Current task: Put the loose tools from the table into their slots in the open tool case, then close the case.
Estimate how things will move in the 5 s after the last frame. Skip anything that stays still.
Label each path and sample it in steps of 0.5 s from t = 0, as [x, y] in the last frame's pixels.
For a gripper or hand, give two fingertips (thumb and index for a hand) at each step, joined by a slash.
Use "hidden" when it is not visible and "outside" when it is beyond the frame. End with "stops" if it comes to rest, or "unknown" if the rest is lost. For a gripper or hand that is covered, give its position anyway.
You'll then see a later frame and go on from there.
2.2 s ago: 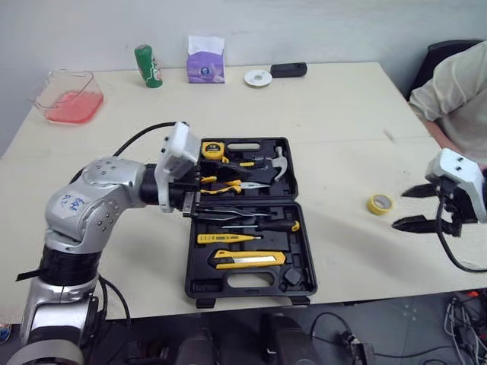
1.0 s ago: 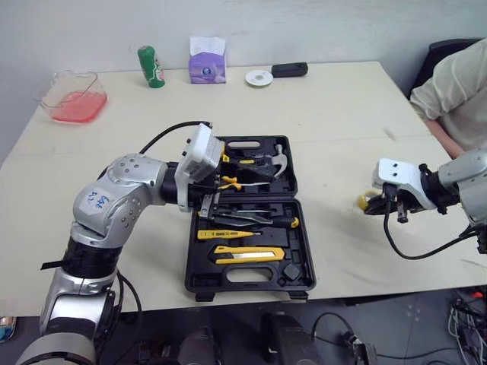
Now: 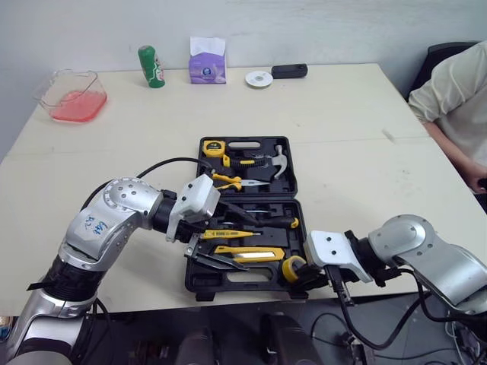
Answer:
yellow tape roll: [294, 269] [294, 271] [294, 271] [294, 271] [294, 271] [294, 271] [301, 272] [312, 274] [312, 273] [312, 273] [315, 267]
black plastic tool case: [250, 216] [250, 216] [250, 216] [250, 216] [250, 216] [250, 216] [257, 217] [267, 219] [266, 220] [266, 221] [268, 214]
left gripper: [249, 270]/[260, 224] [251, 268]/[263, 224] [250, 268]/[263, 224] [250, 262]/[261, 215] [223, 240]/[228, 209] [196, 218]/[196, 203] [195, 210]/[194, 201] [213, 210]/[212, 203] [200, 215]/[191, 200] [210, 195]/[207, 188] [215, 187]/[214, 182]
right gripper: [289, 287]/[296, 270] [294, 295]/[290, 250] [284, 272]/[284, 266] [289, 271]/[289, 265] [303, 242]/[304, 238] [317, 214]/[318, 210] [319, 202]/[321, 199] [313, 202]/[315, 199] [319, 208]/[331, 195] [300, 187]/[303, 180] [298, 178]/[298, 174]

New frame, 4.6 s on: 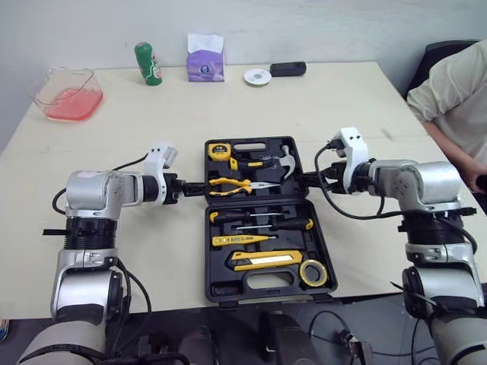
yellow tape roll: [313, 273] [316, 265] [319, 258] hidden hidden hidden hidden hidden hidden hidden hidden
black plastic tool case: [266, 221] [268, 213] [270, 205] [268, 205] [265, 211] [262, 216] [261, 218] [263, 217] [271, 219] [290, 223] [284, 228]
left gripper: [214, 190]/[212, 186] [216, 186]/[214, 181] [218, 182]/[215, 177] [205, 188]/[199, 181] [181, 201]/[172, 189] [158, 214]/[144, 197] [186, 192]/[178, 181] [225, 168]/[224, 165] [230, 169]/[230, 166] [226, 183]/[226, 180] [231, 199]/[230, 196]
right gripper: [295, 181]/[295, 176] [298, 178]/[298, 173] [301, 175]/[301, 170] [308, 199]/[309, 187] [318, 241]/[320, 217] [327, 283]/[331, 248] [317, 293]/[319, 272] [306, 284]/[307, 280] [317, 278]/[317, 274] [345, 278]/[346, 273] [344, 257]/[344, 253]
person's hand: [484, 176]/[481, 191] [485, 177]/[482, 192] [485, 178]/[483, 193] [485, 180]/[484, 195] [485, 183]/[483, 198] [485, 185]/[482, 200] [485, 185]/[482, 199] [485, 187]/[485, 201] [485, 187]/[485, 202] outside outside

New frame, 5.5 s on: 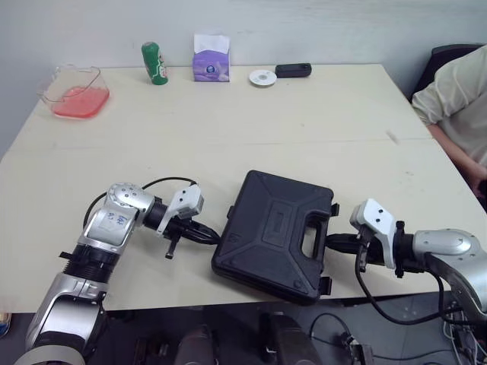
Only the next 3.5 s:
left gripper: [221, 243]/[221, 239] [265, 188]/[264, 185] [301, 203]/[302, 200] [304, 202]/[305, 199] [307, 201]/[308, 198] [302, 213]/[303, 210] [292, 242]/[293, 238] [294, 262]/[296, 259]
right gripper: [324, 243]/[325, 239] [349, 228]/[350, 224] [335, 217]/[336, 213] [332, 214]/[333, 210] [329, 210]/[330, 206] [336, 224]/[338, 220] [343, 253]/[344, 249] [326, 267]/[328, 262]

